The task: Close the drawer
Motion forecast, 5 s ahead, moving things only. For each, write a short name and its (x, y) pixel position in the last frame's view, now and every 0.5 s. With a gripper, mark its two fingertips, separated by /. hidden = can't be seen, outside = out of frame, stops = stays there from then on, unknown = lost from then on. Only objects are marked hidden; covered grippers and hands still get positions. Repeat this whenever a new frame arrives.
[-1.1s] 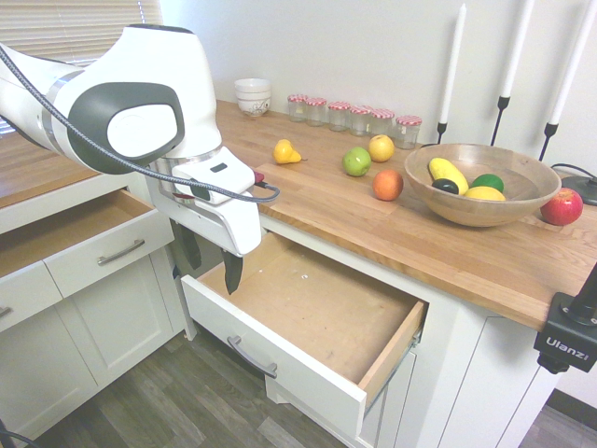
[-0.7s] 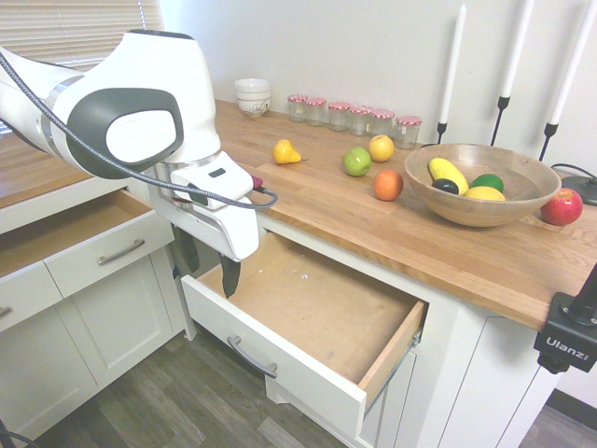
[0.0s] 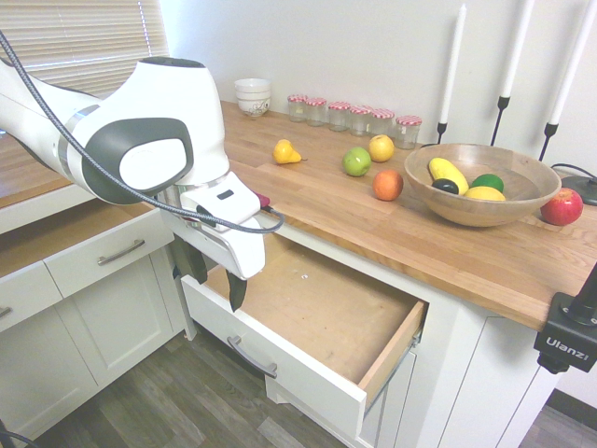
white wooden drawer with metal handle: (304, 322) (304, 322) (304, 322) (304, 322) (304, 322) (305, 321) (307, 319) (311, 316) (315, 311) (320, 307) (331, 296)
gripper: (178, 332)/(147, 308) (195, 372)/(166, 344) (209, 418)/(182, 387) (219, 432)/(191, 404) (219, 423)/(191, 398) (220, 416)/(194, 395) (215, 409)/(201, 398) (210, 404)/(207, 401) (214, 397)/(214, 397) (233, 382)/(233, 382) (256, 359)/(256, 359)

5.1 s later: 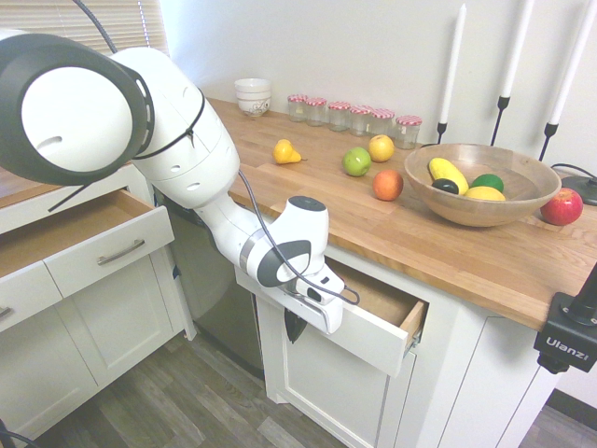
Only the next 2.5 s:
white wooden drawer with metal handle: (333, 294) (341, 286) stops
gripper: (259, 358)/(259, 358) (274, 341)/(274, 341) (279, 334)/(279, 334) (279, 334)/(279, 334) (255, 337)/(255, 337) (205, 360)/(205, 360)

